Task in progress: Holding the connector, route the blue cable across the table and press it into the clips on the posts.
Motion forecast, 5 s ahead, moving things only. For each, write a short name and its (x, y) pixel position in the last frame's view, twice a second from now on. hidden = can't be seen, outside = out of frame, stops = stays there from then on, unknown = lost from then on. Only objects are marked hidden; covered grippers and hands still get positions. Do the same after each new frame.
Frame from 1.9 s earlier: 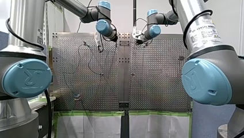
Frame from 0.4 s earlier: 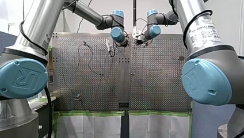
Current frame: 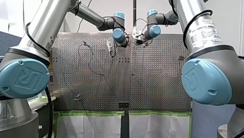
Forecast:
blue cable with connector: (94, 63) (94, 63) (94, 63) (94, 63) (94, 63) (95, 63) (95, 64) (96, 64) (99, 64) (101, 64) (101, 64)
robot's left gripper: (125, 43) (126, 45) (126, 45) (125, 44) (125, 47) (123, 52) (125, 58) (124, 64) (123, 81) (126, 79) (125, 77)
robot's right gripper: (137, 42) (137, 42) (137, 42) (137, 42) (137, 47) (137, 54) (139, 61) (141, 67) (142, 71) (143, 72) (145, 73)

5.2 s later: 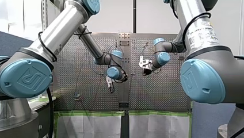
robot's left gripper: (126, 77) (127, 74) (127, 76) (124, 72) (125, 74) (128, 74) (131, 71) (138, 64) (142, 67) (145, 67) (146, 69)
robot's right gripper: (144, 73) (146, 75) (148, 76) (149, 73) (152, 72) (153, 73) (154, 73) (154, 74) stops

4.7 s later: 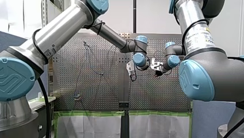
robot's left gripper: (146, 65) (146, 72) (146, 77) (145, 78) (144, 81) (145, 78) (145, 75) (142, 79) (145, 78) (144, 74) (142, 63)
robot's right gripper: (156, 74) (155, 74) (155, 74) (155, 74) (156, 73) (156, 73) (156, 73) (155, 73) (155, 73) (155, 69) (155, 57)

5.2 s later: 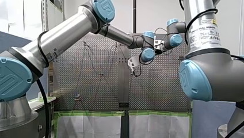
robot's left gripper: (142, 59) (145, 57) (142, 53) (142, 50) (141, 46) stops
robot's right gripper: (155, 52) (153, 49) (154, 43) (153, 43) (154, 43) (155, 45) (154, 41) stops

